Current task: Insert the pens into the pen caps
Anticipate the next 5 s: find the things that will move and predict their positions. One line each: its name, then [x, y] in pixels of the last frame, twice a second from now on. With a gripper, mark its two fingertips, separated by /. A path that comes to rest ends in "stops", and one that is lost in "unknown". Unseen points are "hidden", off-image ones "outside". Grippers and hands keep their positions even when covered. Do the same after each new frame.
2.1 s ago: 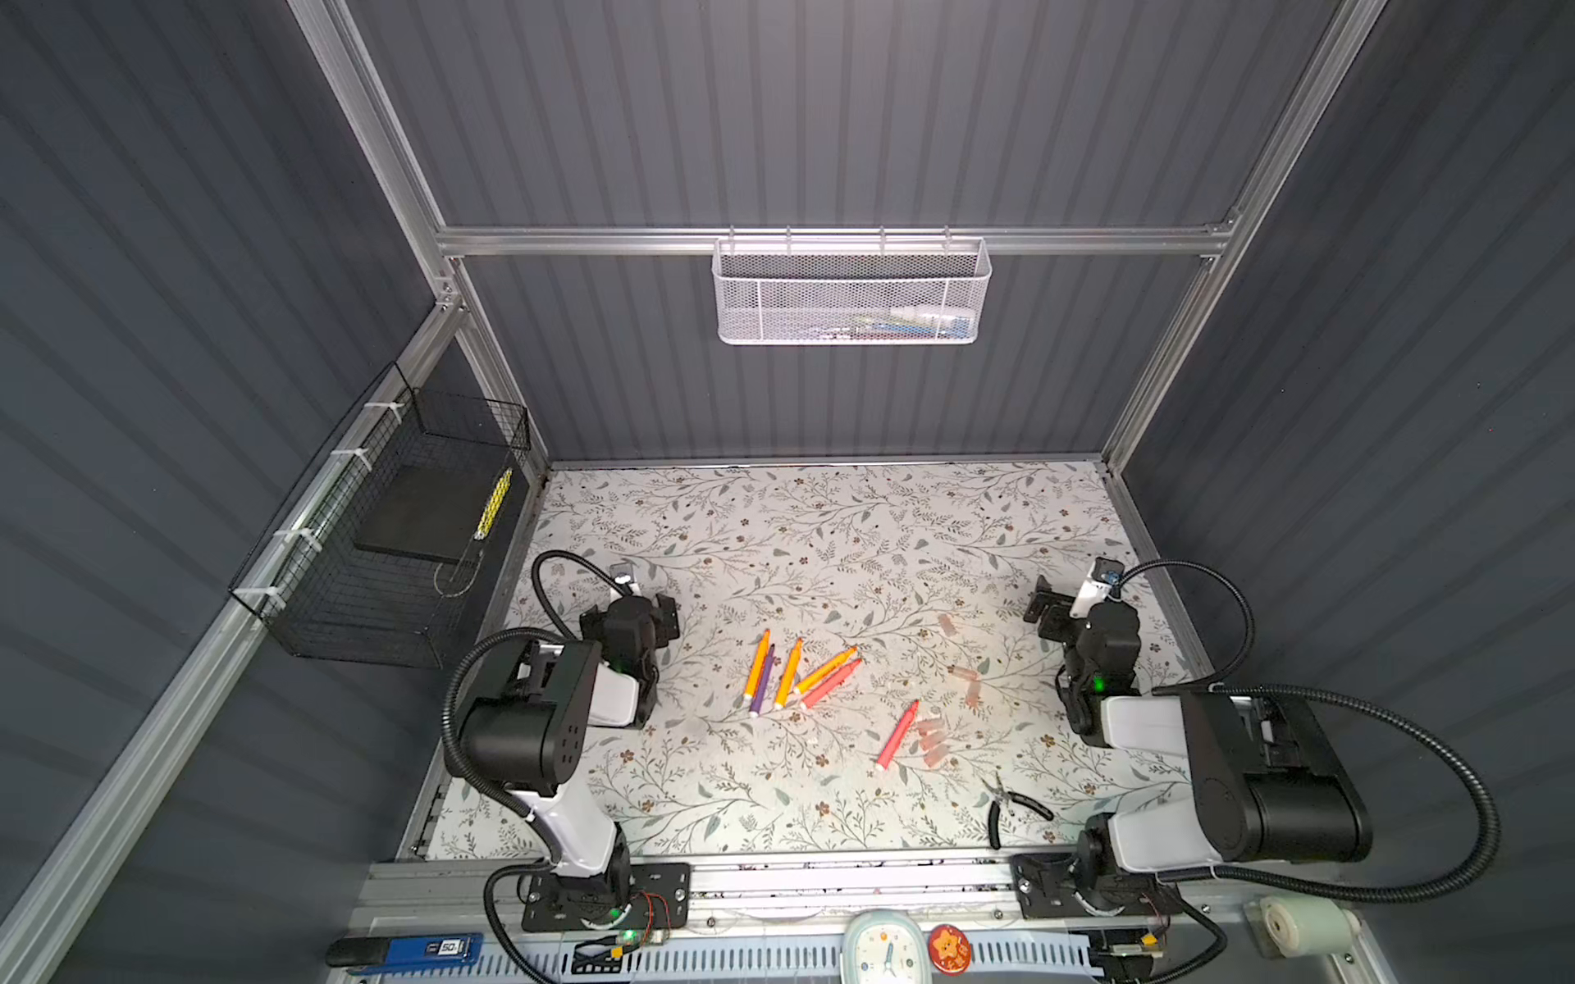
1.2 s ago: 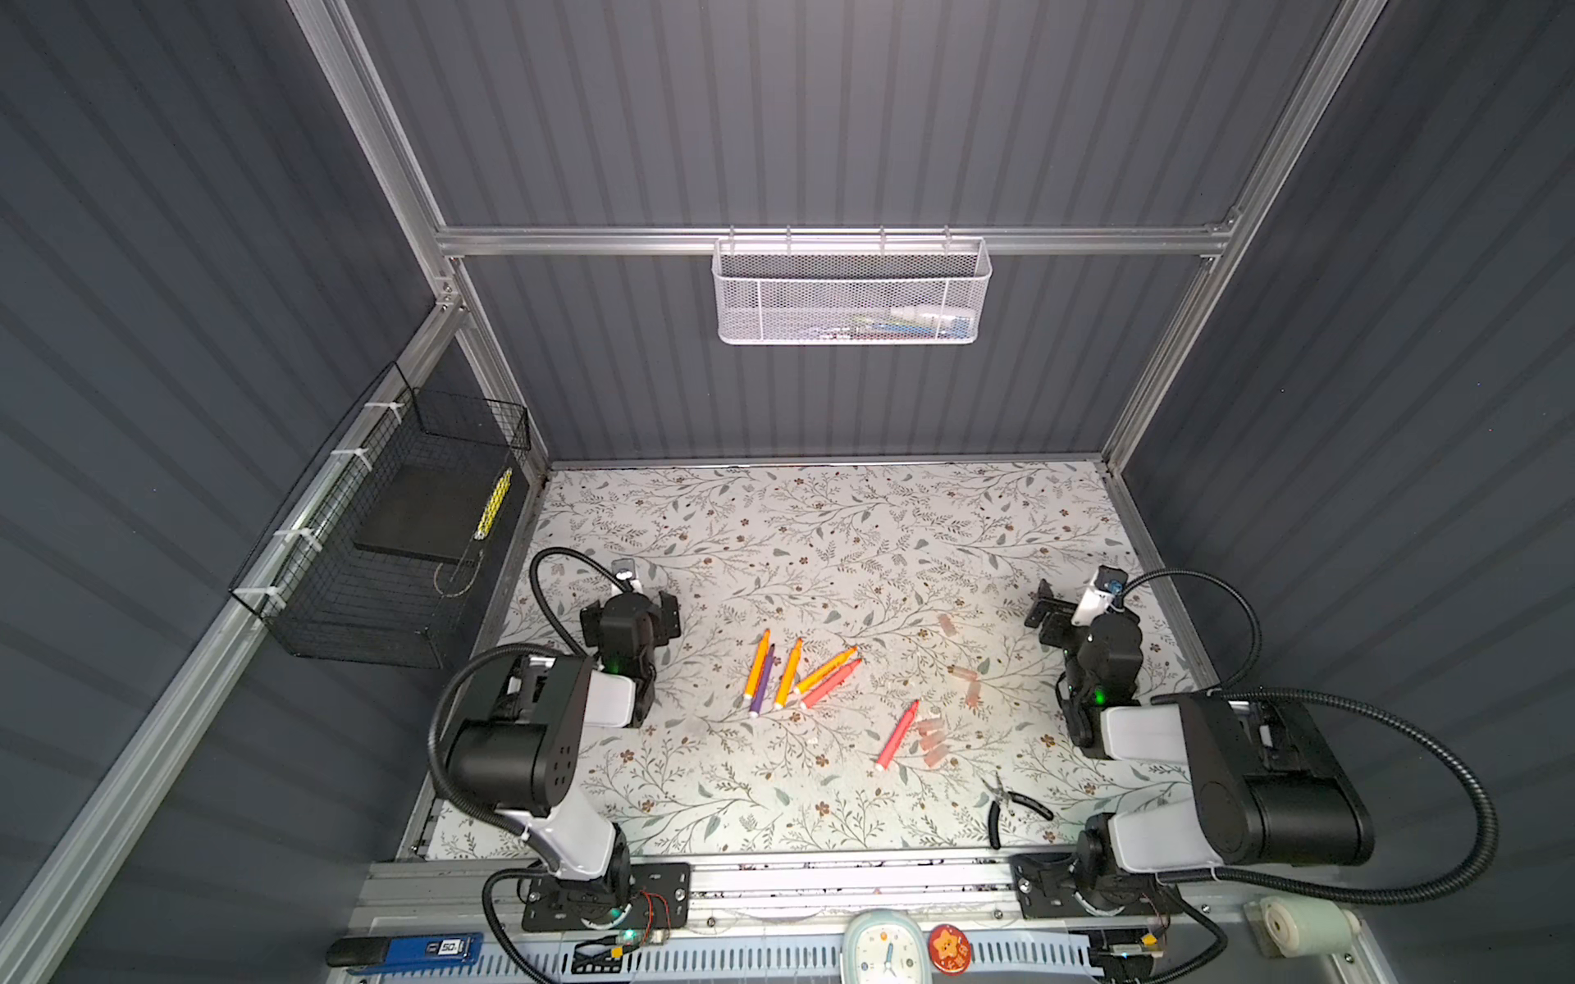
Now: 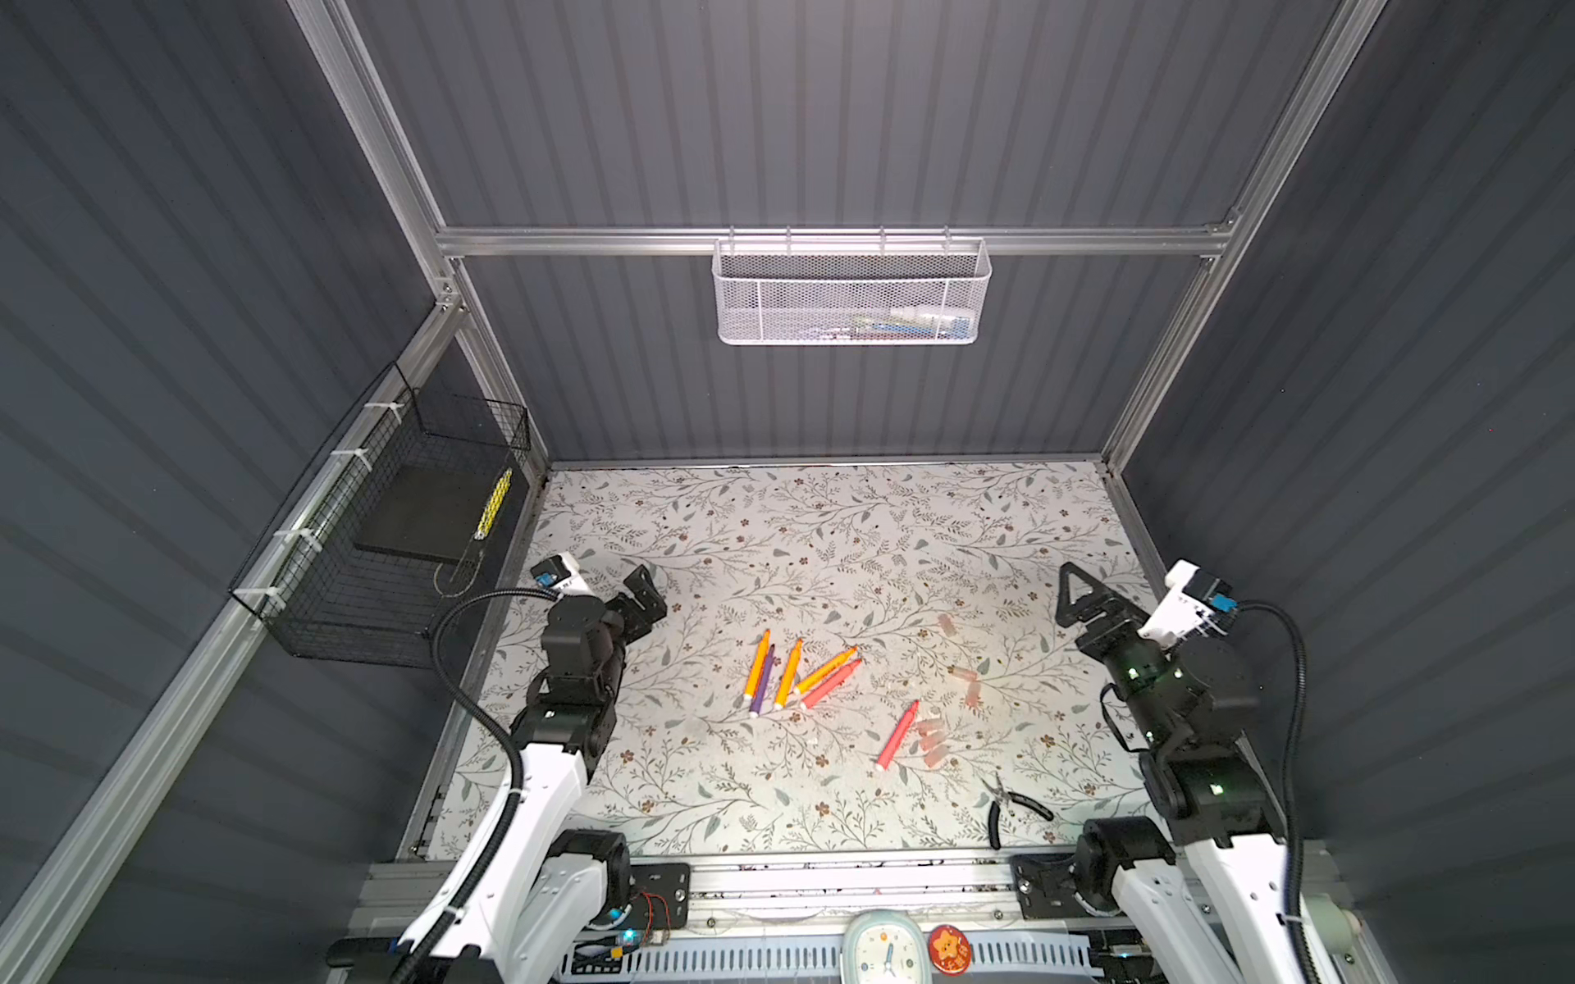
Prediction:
robot's left gripper: [589, 601]/[644, 570] [630, 593]/[673, 567] [712, 660]/[750, 656] [719, 659]/[751, 659] [738, 673]/[767, 676] [726, 674]/[765, 679] [715, 662]/[758, 666] [707, 671]/[747, 674] [718, 669]/[744, 671] [728, 669]/[737, 669] [713, 587]/[722, 586]
robot's right gripper: [1062, 566]/[1103, 593] [968, 582]/[1016, 603] stops

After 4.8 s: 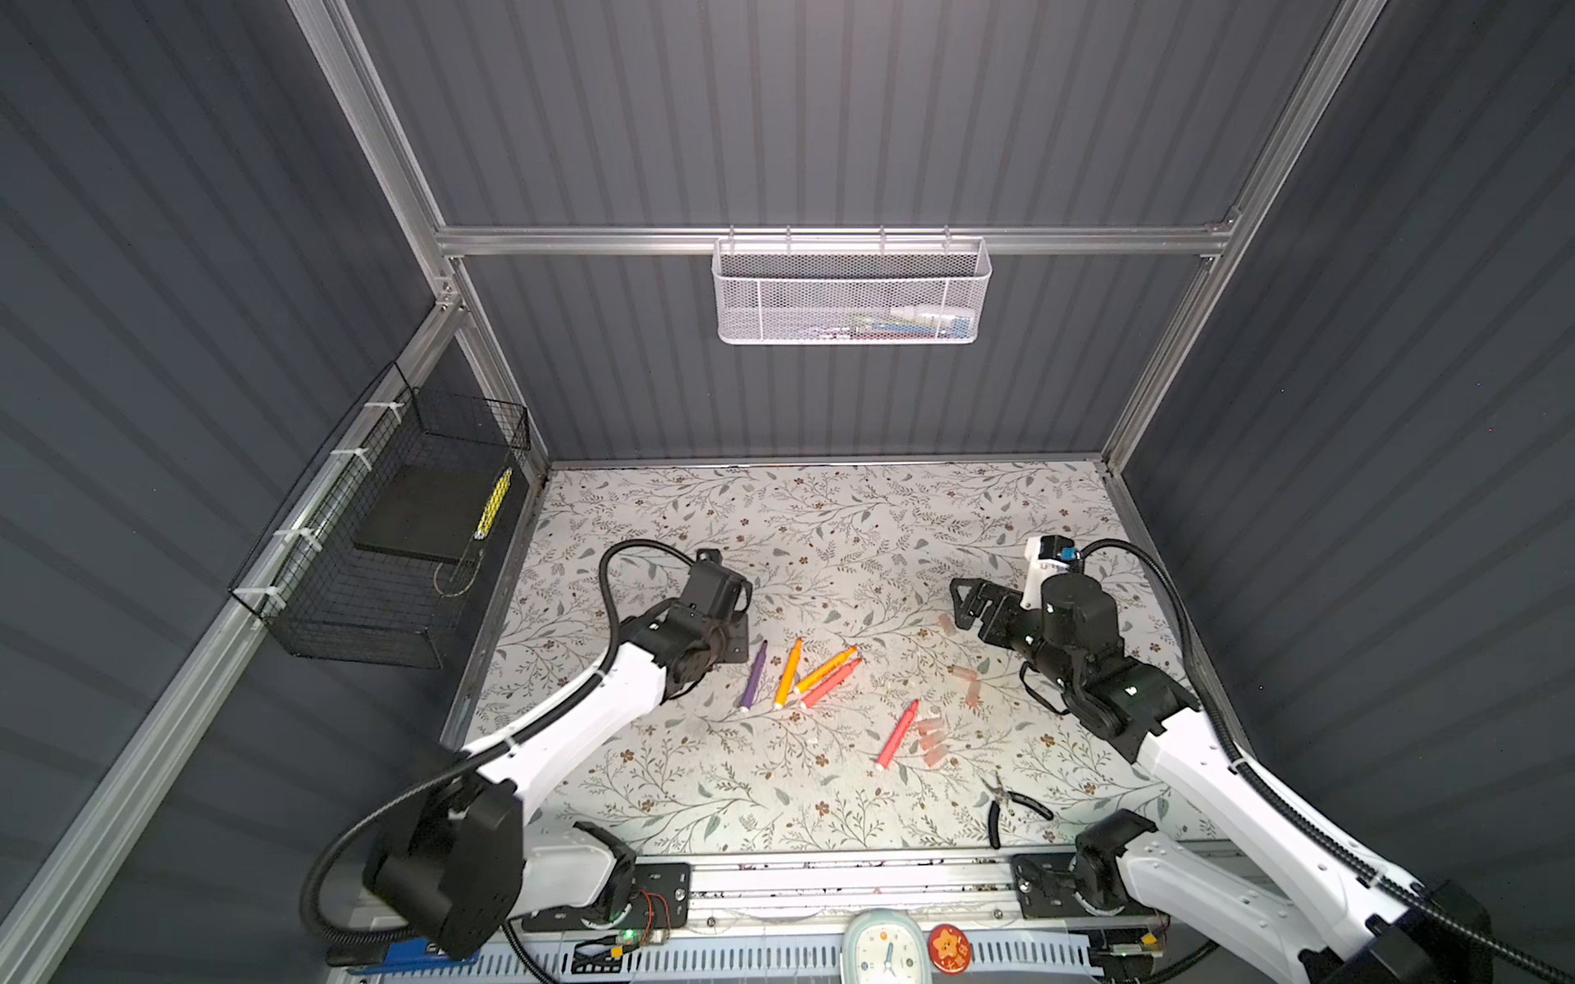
orange pen: hidden [790, 576] [858, 626] [878, 632] [878, 632] [871, 632] [865, 632] [860, 632] [845, 623] [827, 612] [808, 598]
robot's left gripper: [720, 628]/[728, 628] [765, 574]/[772, 574] [853, 640]/[858, 645] [869, 648]/[874, 653] [866, 646]/[879, 658] [858, 637]/[880, 657] [860, 644]/[873, 657] [861, 650]/[868, 656] [860, 646]/[867, 652] [799, 612]/[808, 615] [799, 606]/[808, 609]
robot's right gripper: [953, 583]/[1006, 599] [939, 588]/[991, 600] [878, 616]/[906, 616] [869, 624]/[883, 625] [864, 628]/[870, 628] [854, 627]/[861, 627] [846, 630]/[851, 629] [836, 632]/[852, 631] [856, 623]/[879, 620] [952, 596]/[987, 604] [952, 641]/[963, 643]

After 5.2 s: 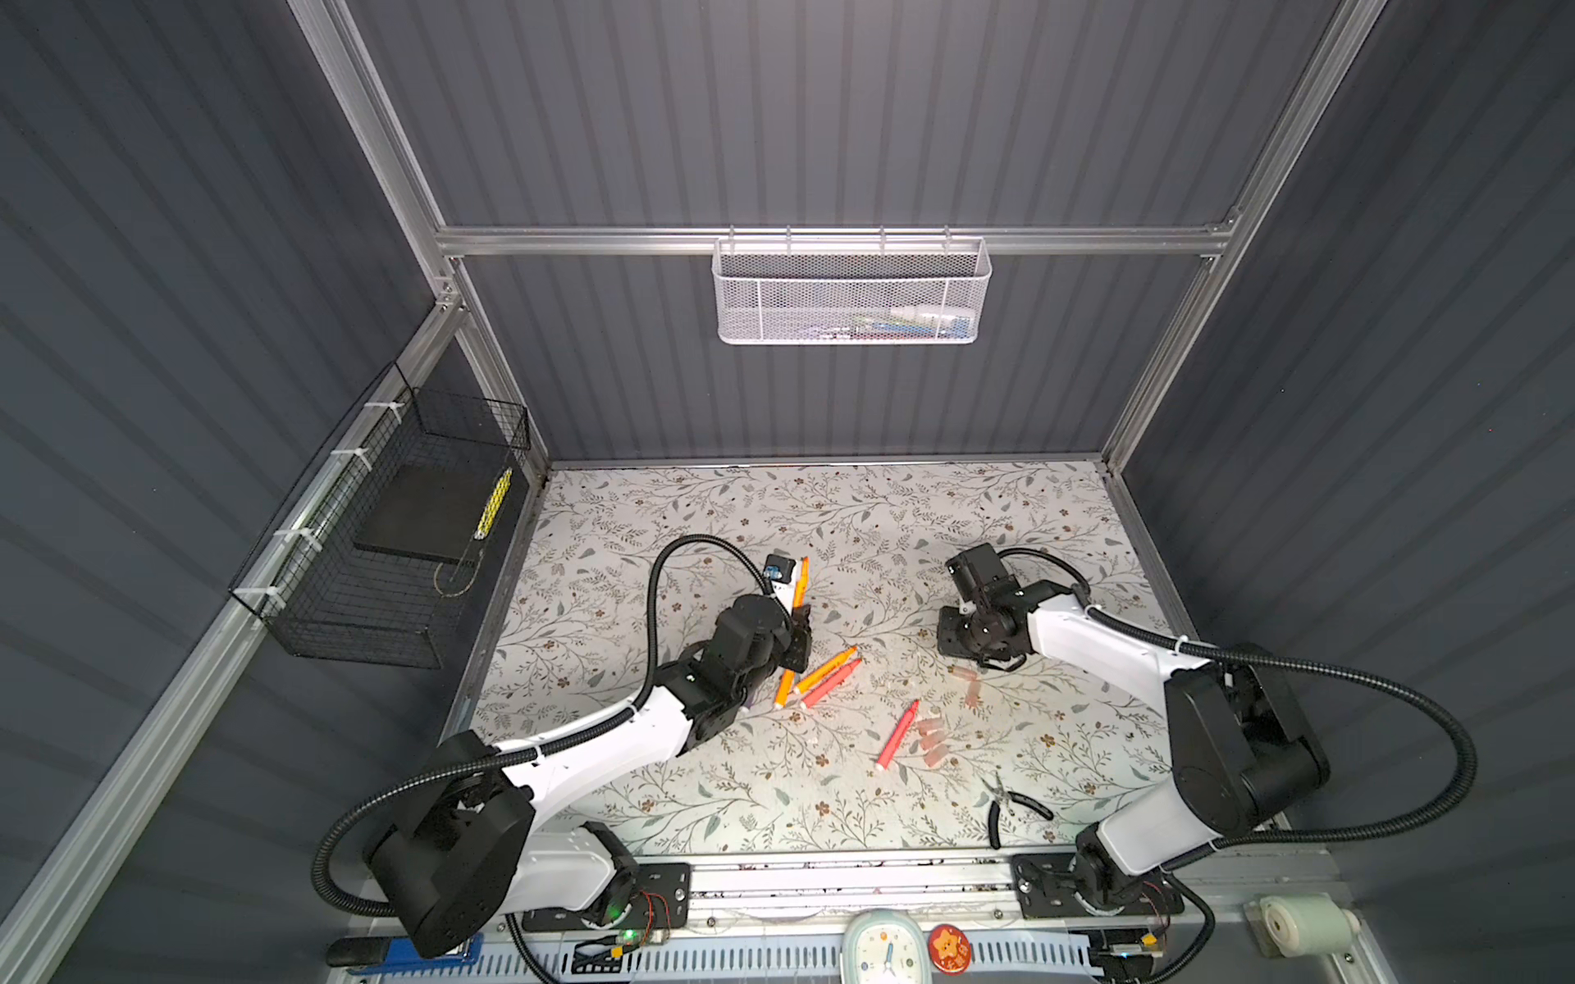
robot's right gripper: [948, 642]/[955, 644] [955, 640]/[958, 640] [972, 630]/[974, 631] [940, 626]/[944, 627] [939, 625]/[942, 626] [954, 617]/[956, 617] [955, 595]/[973, 601] [955, 603]/[990, 616] [937, 614]/[968, 625] [929, 604]/[961, 612] [894, 607]/[926, 610]

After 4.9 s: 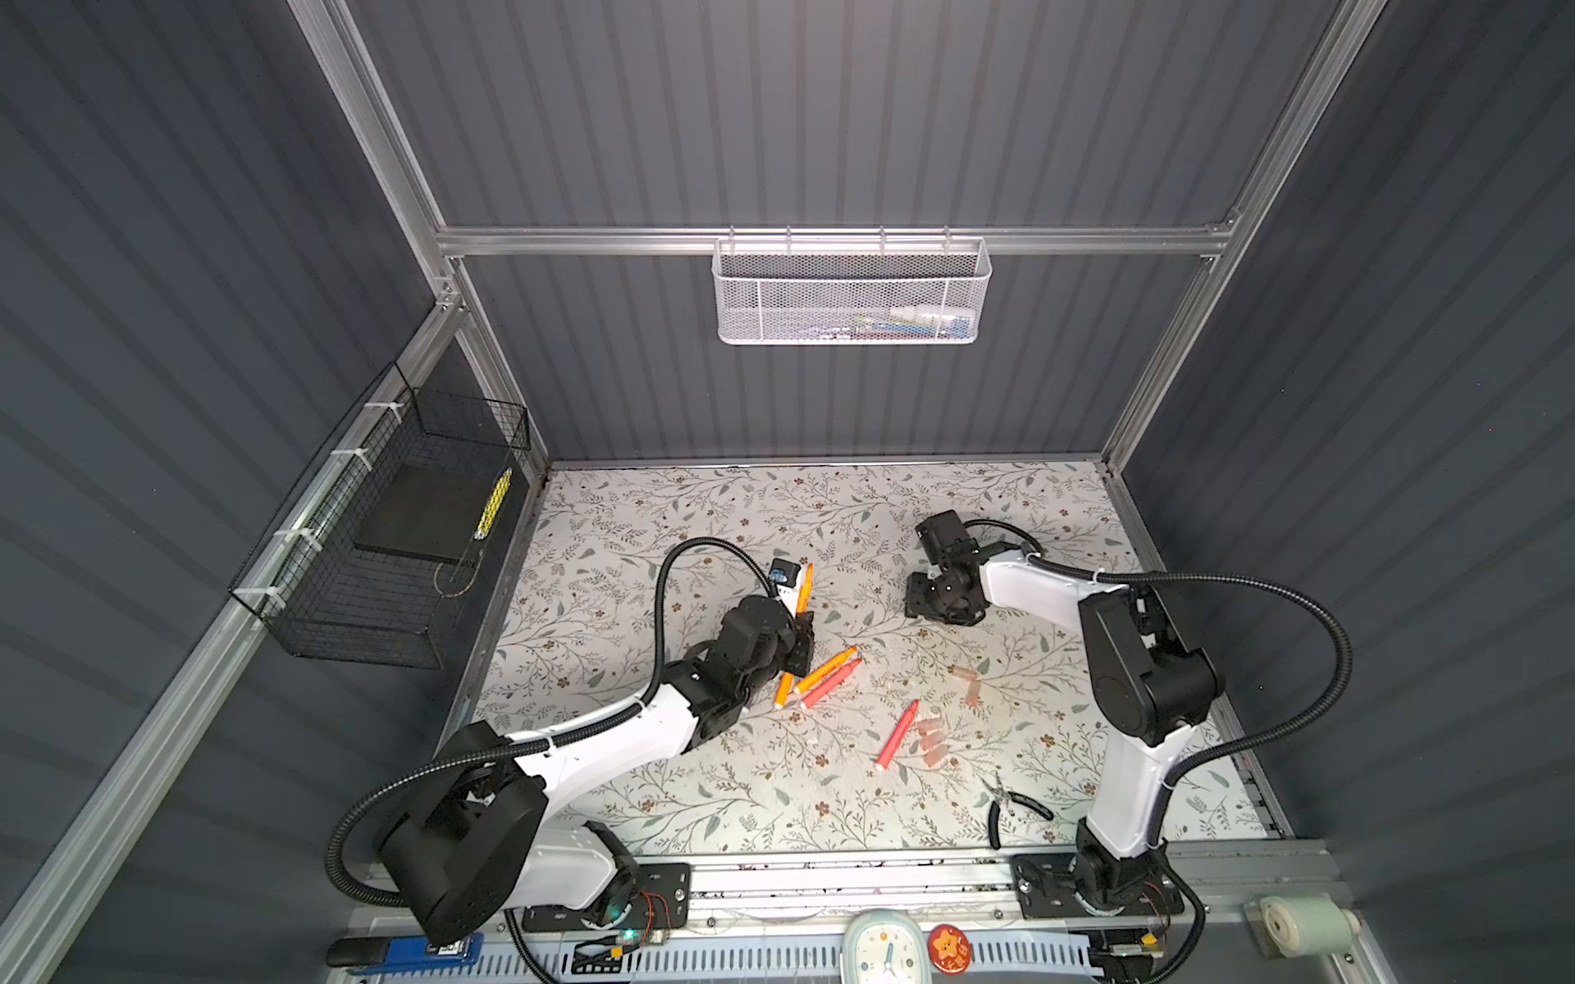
orange pen: [802, 598] [802, 598] [802, 598] [802, 598] [802, 598] [802, 598] [802, 598] [803, 598] [804, 599] [814, 604] [859, 622]
robot's left gripper: [802, 613]/[811, 616] [802, 613]/[811, 616] [802, 613]/[811, 616] [803, 613]/[812, 616] [804, 614]/[813, 617] [804, 614]/[813, 617] [804, 613]/[813, 616] [804, 612]/[812, 615] [789, 608]/[798, 610] [818, 622]/[826, 626] [861, 640]/[868, 645]
robot's right gripper: [904, 607]/[937, 612] [900, 627]/[933, 629] [914, 635]/[948, 638] [951, 628]/[985, 640] [942, 620]/[972, 633] [935, 615]/[960, 623] [936, 621]/[958, 626] [936, 622]/[954, 626] [945, 625]/[956, 627] [959, 605]/[969, 608] [934, 562]/[940, 564]

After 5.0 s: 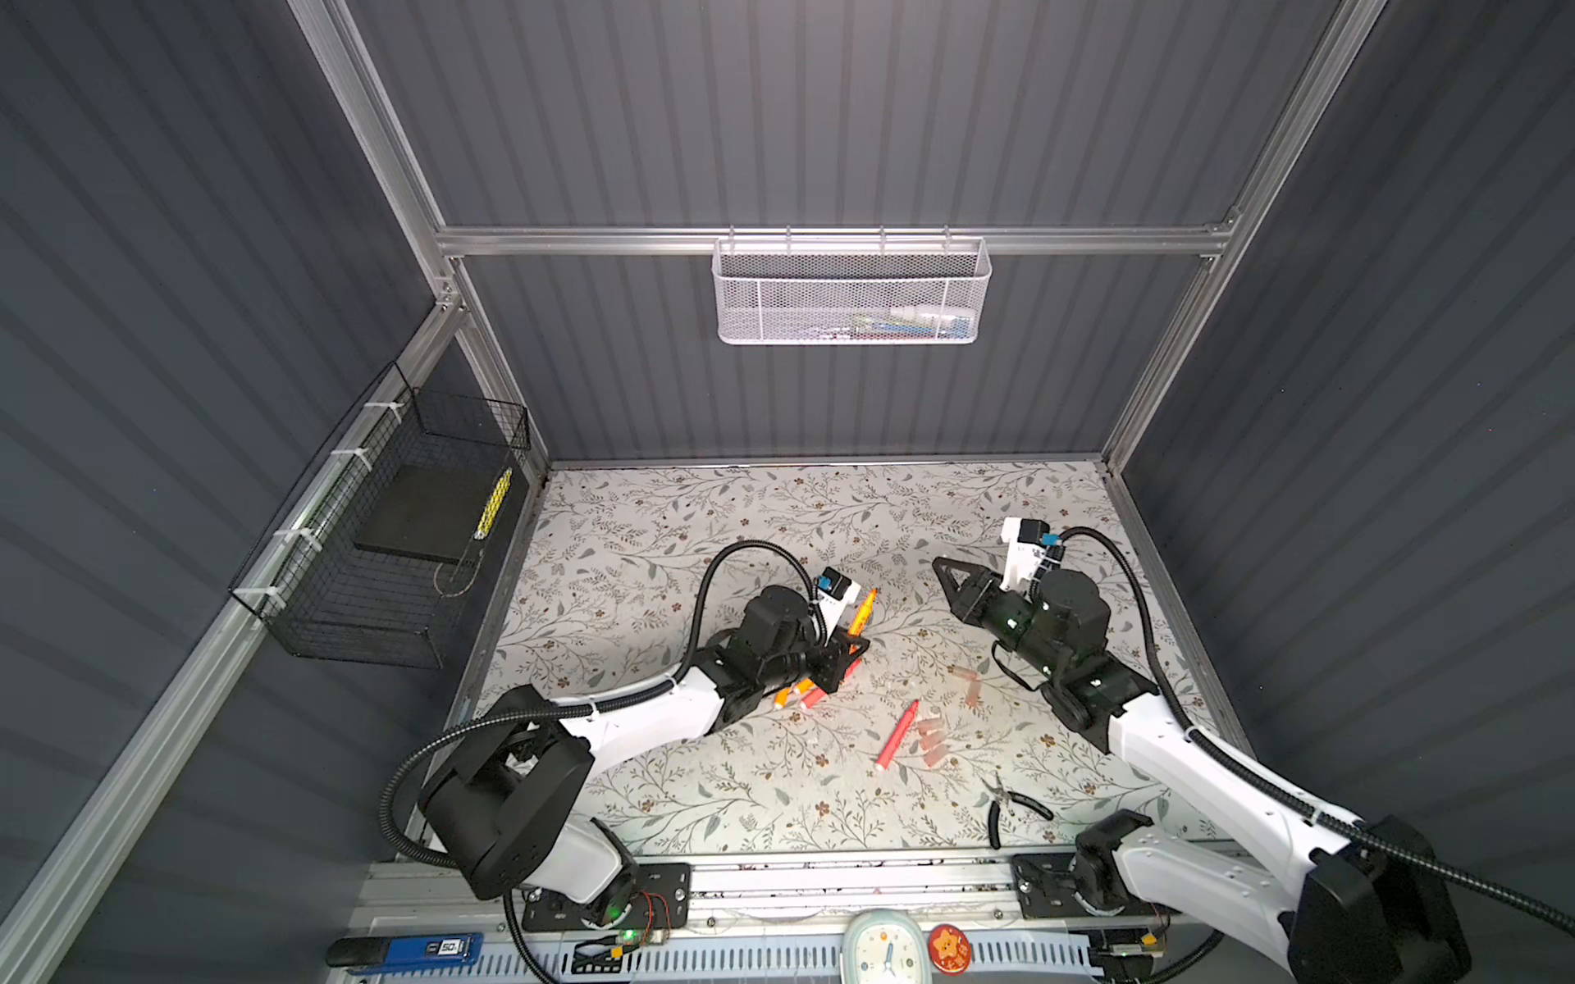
orange pen: [859, 622] [883, 647] [879, 640] [880, 638] [880, 636] [876, 632] [876, 632] [875, 633] [874, 635] [849, 644] [834, 634]
translucent pink pen cap: [935, 566] [913, 568] [891, 585] [894, 589] [895, 590] [893, 588] [893, 588] [890, 590] [886, 593] [862, 608] [846, 601]
robot's left gripper: [861, 640]/[868, 645] [884, 664]/[890, 669] [882, 655]/[888, 660] [880, 651]/[886, 656] [878, 651]/[885, 656] [877, 651]/[883, 656] [876, 651]/[882, 656] [876, 651]/[883, 656] [874, 648]/[880, 653] [855, 652]/[861, 656] [839, 638]/[846, 642]
robot's right gripper: [934, 562]/[940, 564] [911, 567]/[915, 569] [890, 585]/[895, 586] [893, 587]/[899, 588] [897, 584]/[902, 585] [893, 585]/[899, 586] [894, 584]/[899, 586] [894, 585]/[899, 587] [886, 590]/[891, 592] [859, 603]/[863, 603] [838, 622]/[849, 622]

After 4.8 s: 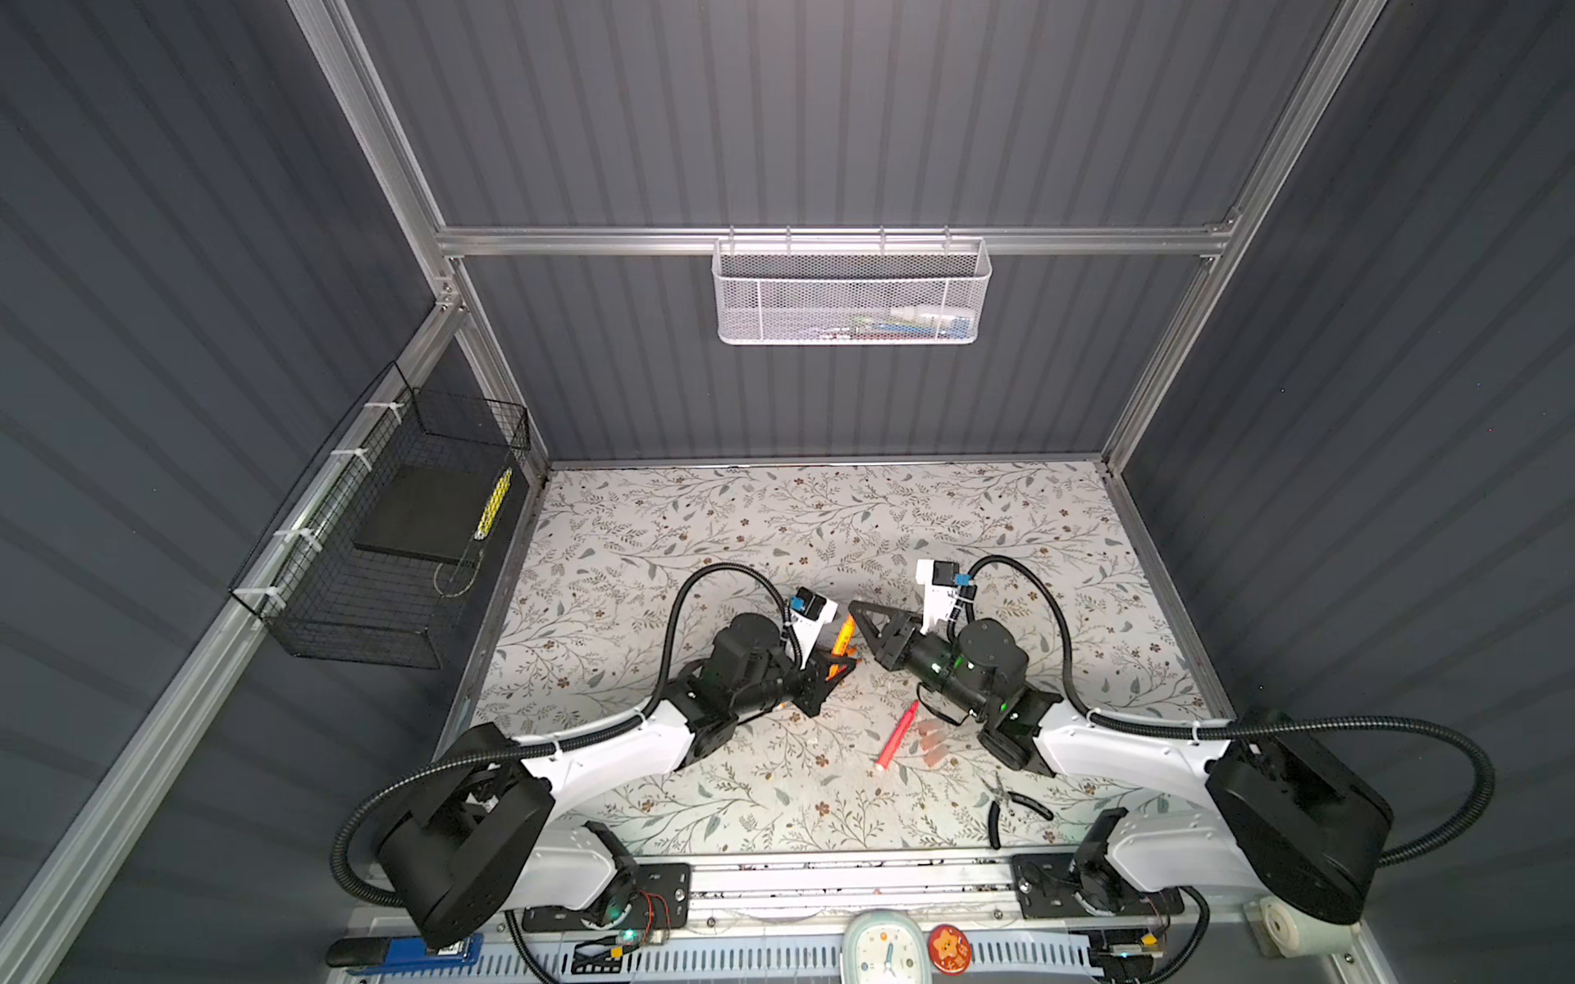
orange pen: [839, 647] [827, 615] [850, 627] [864, 638] [864, 643] [861, 650] [854, 665] [847, 679] [839, 688] [812, 652] [778, 590]
translucent pink pen cap: [851, 613] [837, 583] [864, 597] [880, 609] [879, 616] [876, 623] [870, 636] [864, 649] [856, 657] [823, 622] [780, 563]
robot's left gripper: [845, 655]/[851, 660] [837, 626]/[844, 630] [854, 645]/[861, 650] [865, 650]/[871, 657] [868, 653]/[875, 659] [868, 652]/[875, 658] [865, 660]/[870, 666] [856, 686]/[861, 693] [838, 700]/[844, 706] [842, 663]/[848, 668] [720, 610]/[729, 609]
robot's right gripper: [849, 608]/[853, 609] [839, 624]/[859, 624] [906, 587]/[930, 587] [882, 587]/[906, 590] [868, 586]/[887, 588] [864, 592]/[870, 592] [849, 600]/[855, 599] [845, 631]/[850, 629] [830, 645]/[836, 645] [854, 633]/[870, 634] [927, 597]/[962, 609]

